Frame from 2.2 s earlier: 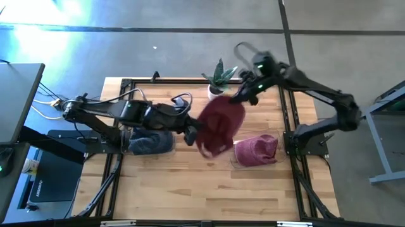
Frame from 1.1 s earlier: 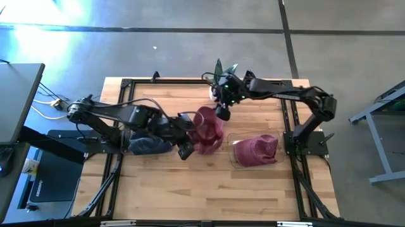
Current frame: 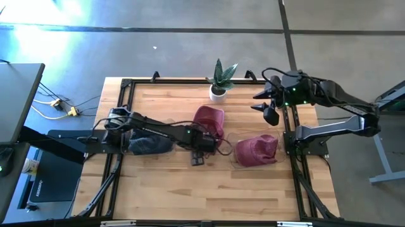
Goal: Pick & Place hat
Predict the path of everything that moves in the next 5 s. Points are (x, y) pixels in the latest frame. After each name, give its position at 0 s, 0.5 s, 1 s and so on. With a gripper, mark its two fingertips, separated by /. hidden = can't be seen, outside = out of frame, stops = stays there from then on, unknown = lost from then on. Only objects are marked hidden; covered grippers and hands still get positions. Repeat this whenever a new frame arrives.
maroon baseball cap: (208, 128) (206, 147) (205, 136) (205, 136) (207, 136) (208, 136) (208, 131) (210, 126) stops
robot's left gripper: (200, 141)/(201, 149) (206, 156)/(206, 157) (205, 133)/(206, 137) (194, 133)/(197, 138) (216, 140)/(217, 140) (210, 137)/(210, 137) (192, 136)/(192, 136) (199, 133)/(199, 133) (207, 146)/(206, 153) (207, 139)/(206, 144) (210, 136)/(210, 136)

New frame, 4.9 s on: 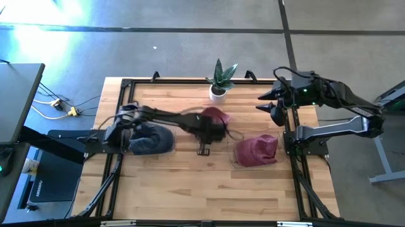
maroon baseball cap: (211, 125) (213, 135) (214, 141) (214, 143) (214, 145) (214, 140) (217, 122) (216, 123) (218, 121) (218, 129) (205, 122)
robot's left gripper: (208, 138)/(208, 138) (217, 134)/(217, 134) (219, 137)/(219, 137) (219, 137)/(219, 137) (220, 137)/(220, 137) (201, 112)/(201, 115) (195, 100)/(196, 104) (206, 124)/(204, 127) (207, 132)/(203, 135) (216, 123)/(216, 123) (191, 103)/(191, 104)
robot's right gripper: (255, 108)/(257, 100) (248, 115)/(248, 106) (233, 137)/(227, 127) (224, 140)/(220, 129) (221, 140)/(219, 134) (219, 131)/(219, 130) (227, 114)/(227, 114) (227, 112)/(227, 112) (229, 118)/(229, 118) (229, 120)/(229, 120) (214, 118)/(214, 118)

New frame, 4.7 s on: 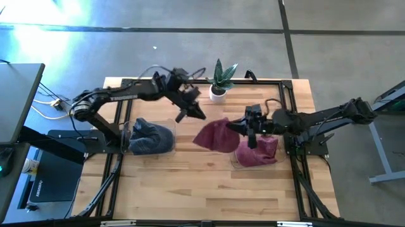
maroon baseball cap: (217, 136) (197, 113) (202, 127) (206, 137) (207, 137) (205, 138) (205, 138) (205, 138) (202, 140) (204, 137) (203, 136)
robot's left gripper: (206, 120)/(206, 120) (185, 99)/(185, 100) (181, 115)/(181, 115) (172, 116)/(172, 117) (167, 112)/(167, 112) (166, 111)/(167, 112) (163, 111)/(163, 111) (163, 112)/(163, 112) (167, 115)/(167, 115) (184, 115)/(184, 116) (196, 122)/(188, 135)
robot's right gripper: (227, 124)/(227, 124) (202, 114)/(202, 114) (208, 143)/(208, 141) (209, 143)/(210, 138) (206, 140)/(207, 140) (202, 144)/(202, 143) (196, 160)/(197, 152) (202, 159)/(202, 150) (199, 152)/(199, 150) (199, 134)/(199, 133) (200, 134)/(200, 134)

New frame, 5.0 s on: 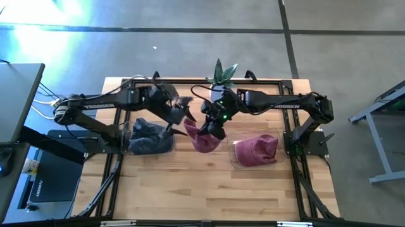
maroon baseball cap: (203, 136) (203, 138) (201, 138) (199, 140) (196, 142) (196, 141) (195, 141) (191, 143) (190, 153) (224, 153) (257, 134)
robot's left gripper: (196, 122)/(188, 135) (195, 130)/(192, 136) (192, 134)/(192, 134) (192, 134)/(192, 134) (192, 133)/(192, 133) (191, 133)/(191, 133) (189, 136)/(189, 136) (187, 137)/(187, 137) (184, 139)/(184, 141) (187, 129)/(184, 141) (192, 128)/(189, 140)
robot's right gripper: (200, 134)/(200, 134) (199, 134)/(199, 134) (202, 130)/(202, 126) (209, 134)/(210, 123) (200, 140)/(198, 130) (200, 147)/(199, 145) (195, 149)/(194, 140) (191, 148)/(191, 138) (188, 152)/(188, 151) (214, 152)/(215, 151) (259, 129)/(259, 129)

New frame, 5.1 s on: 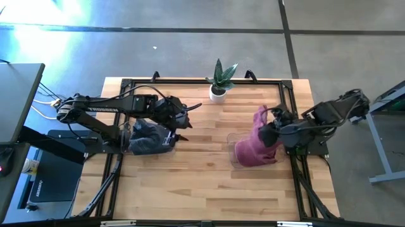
maroon baseball cap: (263, 129) (254, 142) (252, 146) (252, 146) (252, 147) (252, 147) (256, 150) (257, 153) (260, 157) (260, 158) (265, 159)
folded maroon cap: (256, 151) (256, 151) (254, 152) (255, 152) (255, 152) (255, 153) (258, 154) (258, 154) (260, 158) (260, 158) (265, 159)
clear plastic container: (256, 149) (256, 149) (256, 149) (256, 150) (256, 150) (256, 150) (258, 152) (258, 152) (261, 155) (261, 155) (266, 156)
robot's right gripper: (260, 129)/(260, 129) (249, 133)/(249, 133) (247, 140)/(248, 140) (261, 145)/(263, 143) (262, 155)/(267, 151) (265, 163)/(265, 162) (263, 164)/(263, 163) (262, 137)/(262, 137) (269, 141)/(269, 141) (256, 152)/(256, 152) (255, 156)/(256, 156)

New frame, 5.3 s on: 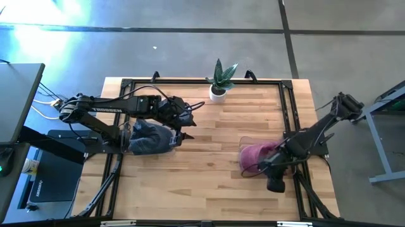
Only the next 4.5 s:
maroon baseball cap: (264, 157) (263, 154) (261, 151) stops
robot's left gripper: (196, 126)/(194, 138) (195, 125)/(193, 137) (191, 126)/(189, 137) (180, 111)/(180, 111) (180, 110)/(180, 110) (172, 104)/(172, 104) (152, 97)/(152, 97) (130, 95)/(130, 95) (142, 105)/(142, 105) (154, 116)/(154, 116)
robot's right gripper: (270, 182)/(270, 182) (269, 171)/(269, 171) (252, 167)/(252, 167) (253, 126)/(253, 126) (254, 129)/(254, 129) (253, 125)/(253, 125) (259, 131)/(259, 131) (254, 129)/(254, 129) stops

